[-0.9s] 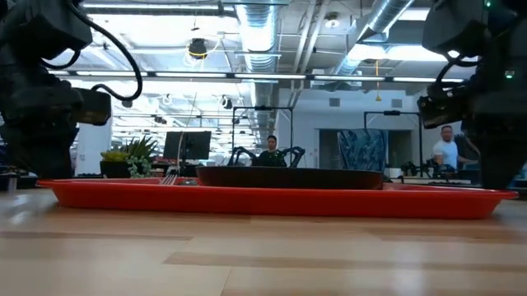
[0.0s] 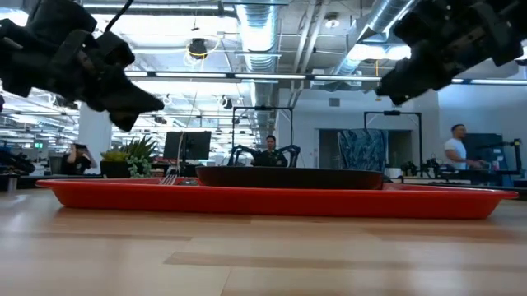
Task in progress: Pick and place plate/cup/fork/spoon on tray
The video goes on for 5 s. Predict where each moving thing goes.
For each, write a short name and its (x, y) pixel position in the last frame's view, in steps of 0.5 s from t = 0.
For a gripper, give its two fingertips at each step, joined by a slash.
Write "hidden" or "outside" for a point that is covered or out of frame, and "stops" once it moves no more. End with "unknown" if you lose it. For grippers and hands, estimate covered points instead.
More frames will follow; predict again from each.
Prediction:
robot's left gripper: (160, 109)/(160, 109) (171, 100)/(171, 100) (163, 98)/(163, 98) (152, 97)/(152, 97) (147, 84)/(147, 84) stops
robot's right gripper: (381, 91)/(381, 91) (378, 71)/(378, 71) (397, 73)/(397, 73) (407, 80)/(407, 80) (406, 82)/(405, 83) (406, 85)/(405, 87) stops

